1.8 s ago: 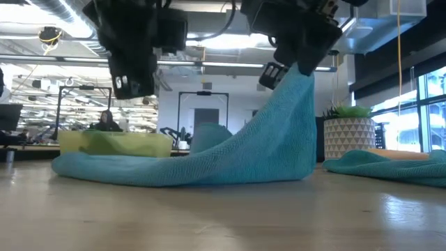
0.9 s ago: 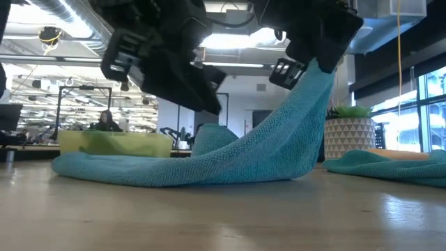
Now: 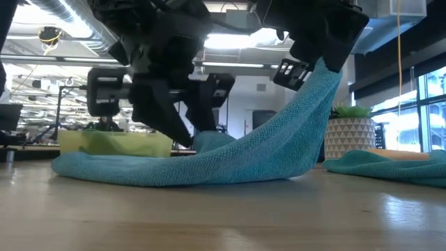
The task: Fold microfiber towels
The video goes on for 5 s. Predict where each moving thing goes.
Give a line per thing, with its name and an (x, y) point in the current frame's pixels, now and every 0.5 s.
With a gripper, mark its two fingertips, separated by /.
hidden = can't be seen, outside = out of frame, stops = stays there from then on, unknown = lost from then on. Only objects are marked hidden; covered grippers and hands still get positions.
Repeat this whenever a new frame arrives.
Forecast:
blue microfiber towel: (226, 153) (226, 154) (227, 150) (217, 134) (184, 115) (163, 110) (197, 165) (197, 165) (198, 165) stops
robot's left gripper: (212, 140)/(189, 144) (204, 158)/(181, 165) (211, 139)/(211, 139) (123, 103)/(123, 103) (87, 24)/(87, 24) outside (29, 29)/(29, 29) (154, 33)/(154, 31) (157, 42)/(130, 16) (151, 137)/(117, 136) (167, 200)/(139, 209)
robot's right gripper: (332, 75)/(331, 76) (332, 74)/(331, 76) (335, 75)/(334, 77) (330, 88)/(329, 89) (311, 94)/(310, 95) (314, 93)/(313, 93) (282, 103)/(282, 103) (281, 102)/(280, 103) (288, 103)/(288, 103) stops

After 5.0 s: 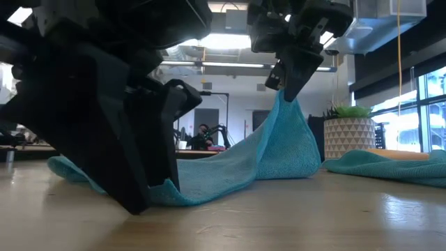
blue microfiber towel: (201, 166) (199, 163) (200, 92) (207, 81) (208, 86) (223, 73) (234, 64) (228, 72) (222, 84) (217, 113) (217, 144)
robot's left gripper: (167, 200)/(139, 209) (141, 182)/(141, 182) outside outside (137, 19)/(137, 19) outside (158, 6)/(158, 6) (162, 8)/(162, 8) (132, 2)/(132, 2) (89, 32)/(89, 32) (110, 98)/(110, 98)
robot's right gripper: (286, 102)/(286, 103) (291, 101)/(291, 101) (320, 42)/(319, 42) outside (260, 15)/(260, 15) outside outside outside (329, 28)/(328, 29) (340, 60)/(339, 61) (318, 115)/(317, 115)

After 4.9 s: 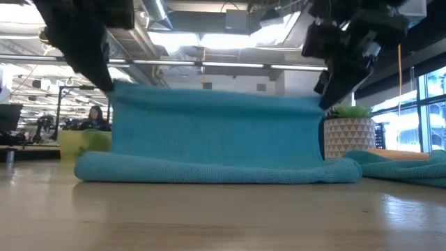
blue microfiber towel: (217, 143) (217, 151) (216, 158) (218, 163) (219, 166) (220, 167) (220, 167) (220, 167) (220, 167) (225, 168) (243, 164)
robot's left gripper: (108, 91)/(108, 91) (116, 113)/(116, 113) (128, 121)/(128, 121) (128, 143)/(128, 143) (132, 143)/(134, 142) (125, 143)/(128, 142) (137, 92)/(131, 83) (103, 132)/(84, 125) (112, 164)/(88, 164) (110, 169)/(92, 169) (84, 154)/(83, 154)
robot's right gripper: (321, 111)/(320, 111) (307, 125)/(307, 125) (305, 145)/(304, 146) (297, 147)/(297, 147) (295, 146)/(296, 147) (315, 154)/(317, 154) (324, 117)/(321, 127) (343, 118)/(336, 126) (348, 160)/(325, 160) (354, 185)/(336, 182) (364, 162)/(362, 162)

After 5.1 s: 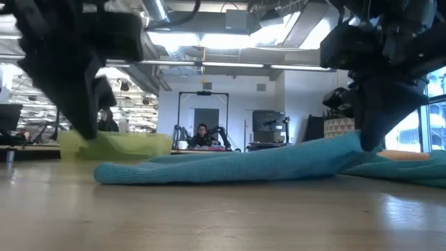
blue microfiber towel: (247, 163) (251, 172) (251, 172) (245, 172) (195, 172) (160, 173) (151, 174) (151, 174) (151, 174) (151, 174) (151, 169)
robot's left gripper: (88, 139)/(87, 138) (92, 88)/(92, 88) (174, 102)/(174, 102) (154, 167)/(154, 167) (115, 176)/(115, 176) (97, 179)/(97, 179) (112, 107)/(112, 107) (97, 44)/(96, 44) (91, 17)/(90, 17) (97, 15)/(97, 15) (98, 15)/(97, 15)
robot's right gripper: (362, 154)/(361, 154) (381, 153)/(360, 157) (314, 133)/(319, 142) (286, 164)/(292, 167) (227, 169)/(232, 171) (186, 166)/(190, 167) (210, 88)/(212, 92) (160, 36)/(162, 47) (158, 99)/(157, 116) (165, 213)/(154, 188) (172, 210)/(169, 203)

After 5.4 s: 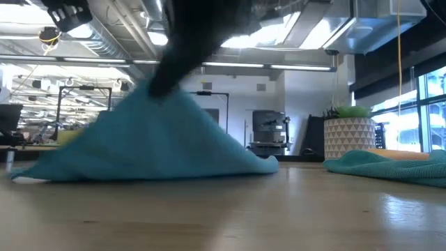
blue microfiber towel: (153, 143) (149, 140) (144, 138) (146, 136) (151, 135) (163, 133) (182, 121) (194, 107) (205, 114) (219, 136) (219, 145)
robot's left gripper: (84, 3)/(84, 2) outside (63, 72)/(39, 43) (63, 122)/(43, 107) (66, 134)/(59, 130) (81, 121)/(81, 121) (93, 93)/(93, 93) (105, 56)/(105, 56) (144, 73)/(144, 73) (170, 107)/(170, 107) (177, 115)/(177, 115)
robot's right gripper: (156, 107)/(155, 107) (171, 84)/(171, 84) (173, 87)/(174, 87) (176, 79)/(176, 79) (182, 81)/(182, 81) (188, 76)/(188, 77) (213, 53)/(214, 54) (238, 34)/(239, 35) (255, 75)/(256, 75) (268, 96)/(268, 96) (266, 118)/(266, 119)

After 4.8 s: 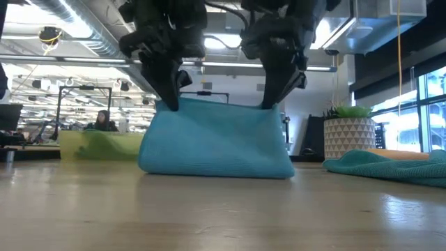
blue microfiber towel: (216, 142) (223, 151) (222, 155) (221, 159) (220, 160) (220, 160) (220, 160) (219, 160) (213, 151) (206, 140) (194, 109)
teal green microfiber towel: (396, 169) (396, 169) (396, 169) (396, 169) (396, 169) (395, 169) (395, 169) (393, 170) (388, 171) (383, 171) (380, 172)
orange microfiber towel: (396, 155) (396, 155) (396, 155) (396, 155) (396, 155) (395, 155) (393, 155) (389, 155) (385, 156) (381, 157) (379, 158)
robot's left gripper: (176, 110)/(176, 110) (182, 131)/(182, 131) (180, 135)/(180, 135) (173, 141)/(172, 142) (176, 104)/(176, 102) (165, 89)/(169, 81) (158, 63)/(162, 53) (151, 49)/(154, 36) (160, 51)/(163, 39) (171, 57)/(172, 47) (172, 57)/(169, 42)
robot's right gripper: (269, 113)/(270, 113) (265, 130)/(265, 131) (258, 138)/(258, 138) (253, 141)/(255, 141) (260, 125)/(263, 128) (270, 118)/(282, 136) (260, 153)/(277, 172) (249, 170)/(265, 186) (244, 175)/(245, 175) (222, 131)/(222, 131) (219, 80)/(219, 80)

